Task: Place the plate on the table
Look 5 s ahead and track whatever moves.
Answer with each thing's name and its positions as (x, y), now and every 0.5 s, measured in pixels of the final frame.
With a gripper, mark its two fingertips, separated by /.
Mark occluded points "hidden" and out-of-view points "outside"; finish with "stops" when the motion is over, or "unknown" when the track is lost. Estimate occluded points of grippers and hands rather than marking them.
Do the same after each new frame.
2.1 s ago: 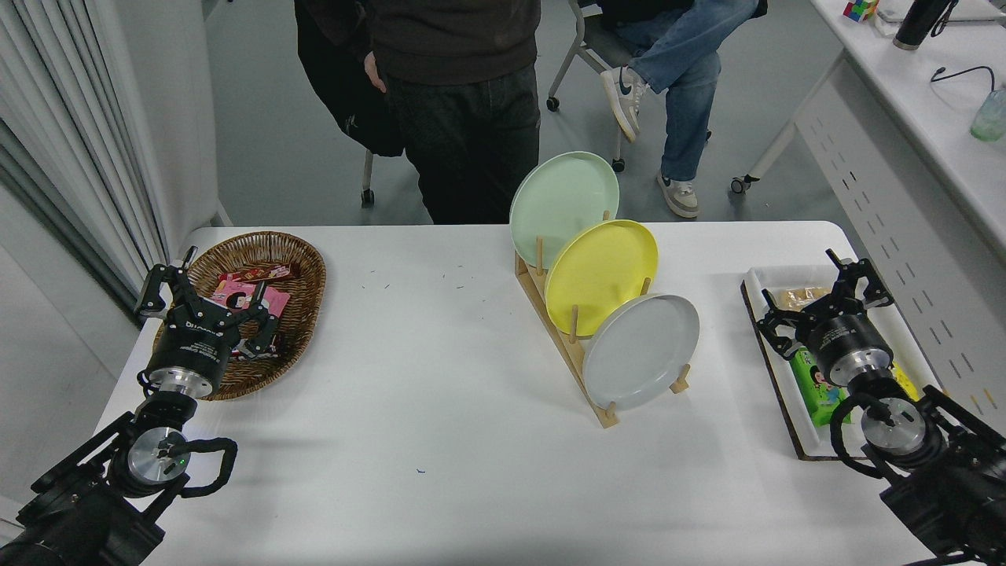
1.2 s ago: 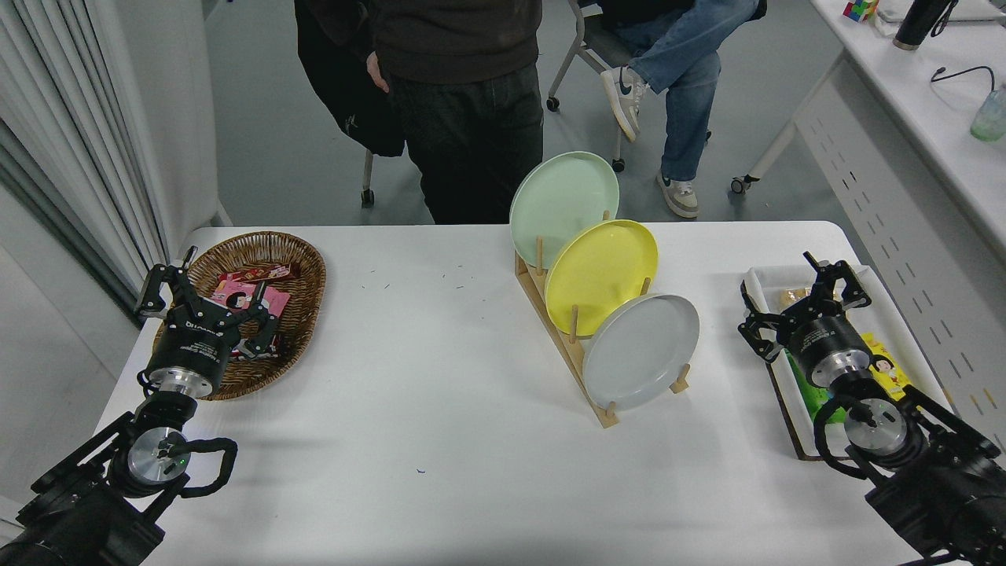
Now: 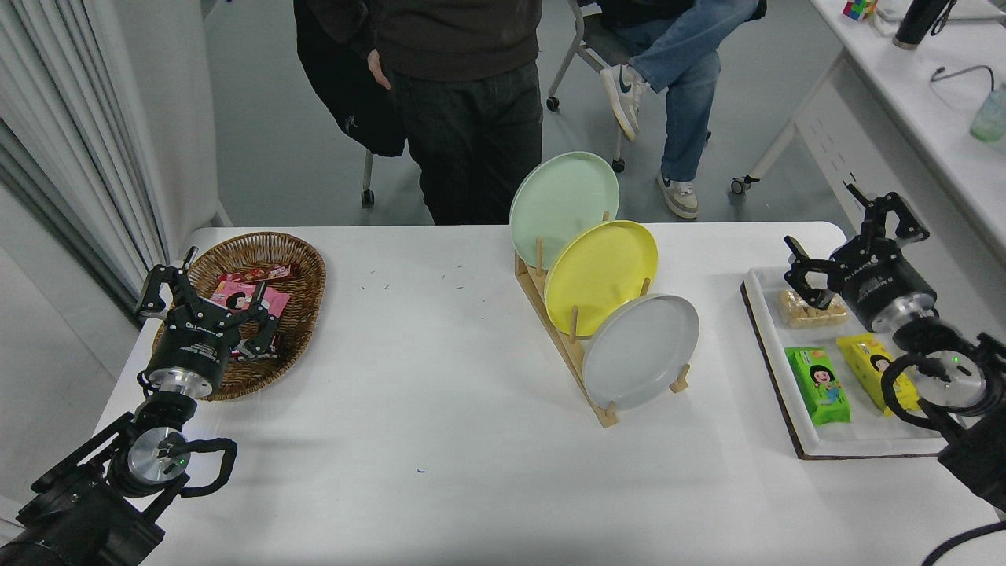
robot's right gripper: (855, 179)/(799, 228) (779, 180)/(761, 242) (716, 237)/(720, 299) (689, 278)/(699, 336) (662, 264)/(664, 326) (641, 263)/(646, 330) (640, 244)/(653, 310) (648, 241)/(665, 305) (628, 252)/(638, 315) (642, 255)/(647, 300) (645, 274)/(651, 313)

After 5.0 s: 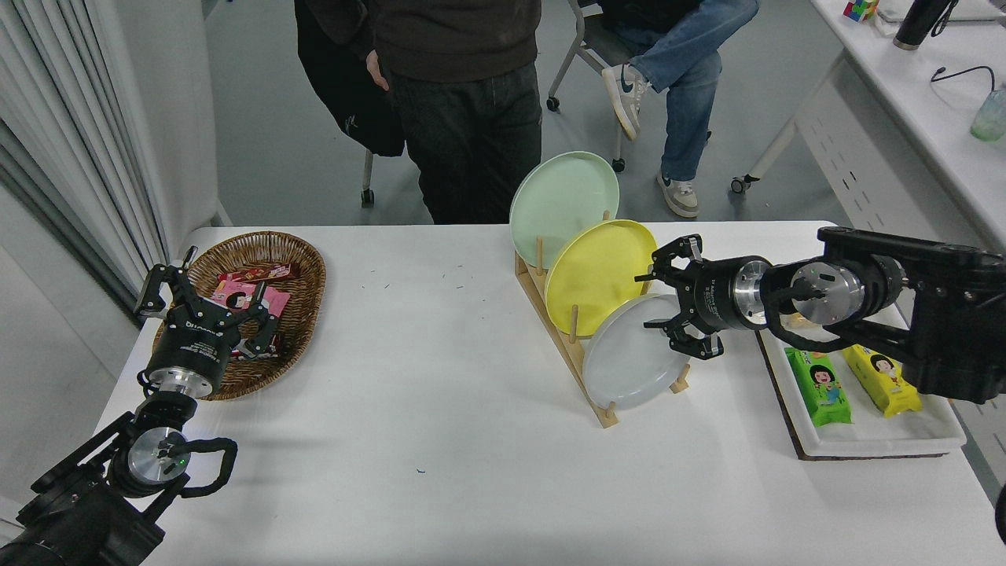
grey plate: (641, 351) (641, 351) (641, 351) (641, 351) (641, 351) (641, 351) (641, 351) (639, 352) (637, 355) (631, 345) (630, 326)
robot's right gripper: (645, 274)/(651, 313) (639, 281)/(645, 317) (642, 278)/(646, 308) (649, 276)/(653, 302) (647, 280)/(650, 301) (647, 285)/(649, 301) (651, 285)/(653, 295) (648, 286)/(648, 290) (642, 295)/(643, 296) (632, 275)/(632, 275) (634, 258)/(634, 258)

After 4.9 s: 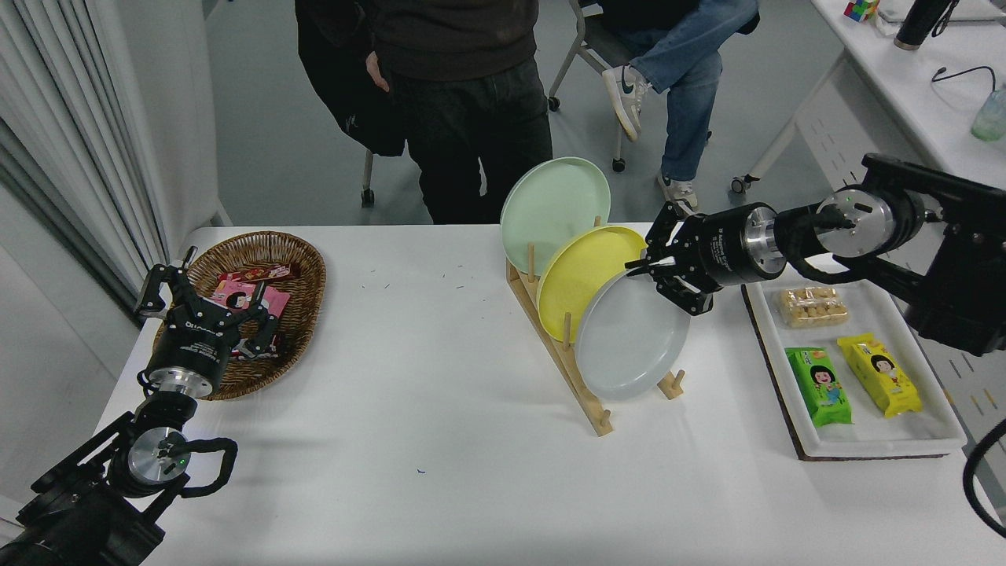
grey plate: (632, 333) (623, 288) (587, 234) (548, 196) (483, 261) (448, 331) (433, 371) (460, 387) (472, 417) (470, 451) (468, 459)
robot's right gripper: (631, 264)/(631, 264) (625, 213)/(625, 213) (596, 124)/(596, 124) (559, 97)/(559, 97) (502, 164)/(502, 164) (464, 242)/(464, 242) (445, 294)/(445, 294) (500, 316)/(500, 316) (509, 348)/(509, 348) (502, 385)/(502, 385) (505, 399)/(505, 399)

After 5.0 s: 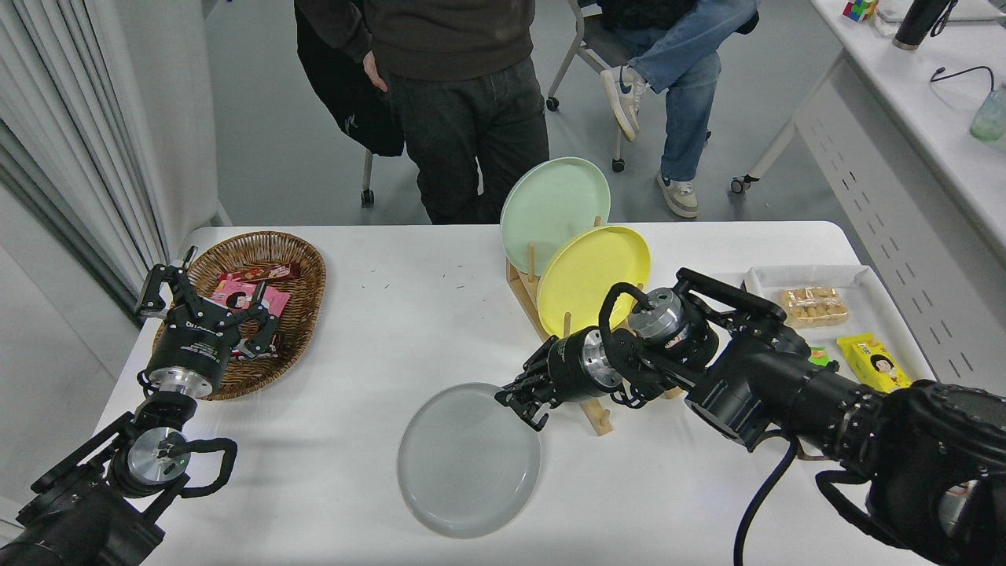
grey plate: (468, 459) (478, 467) (486, 462) (478, 453) (475, 453) (481, 457) (485, 462) (488, 464) (493, 468) stops
robot's right gripper: (505, 399)/(505, 399) (520, 412)/(520, 412) (529, 410)/(529, 410) (526, 405)/(526, 405) (526, 409)/(526, 409) (530, 413)/(530, 413) (535, 417)/(535, 417) (538, 409)/(527, 420) (533, 402)/(519, 417) (529, 372)/(498, 417) (496, 322)/(472, 377)

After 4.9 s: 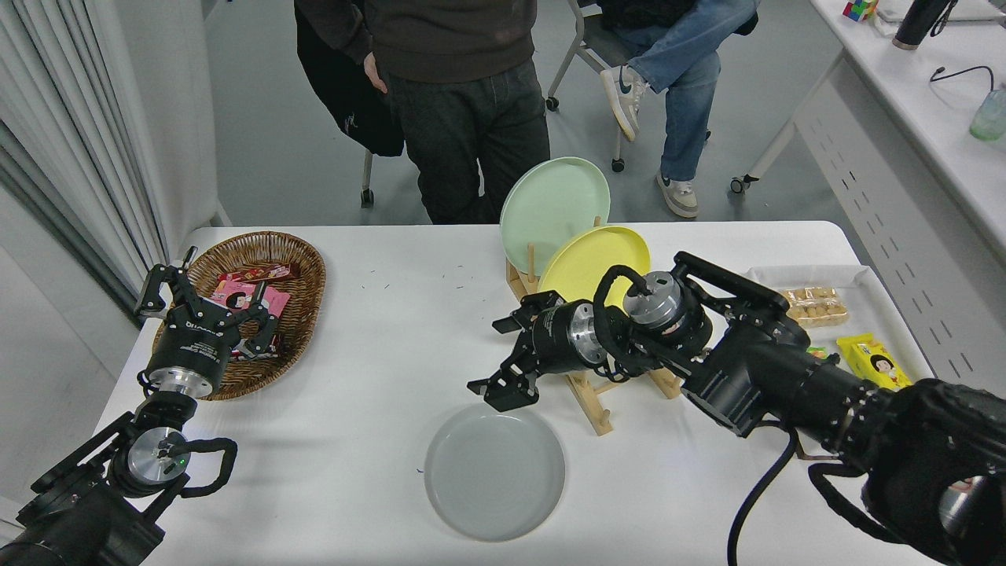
robot's right gripper: (501, 333)/(476, 387) (462, 244)/(446, 311) (397, 108)/(395, 196) outside/(447, 41) outside outside outside outside outside (915, 108)/(832, 152) (882, 217)/(817, 258)

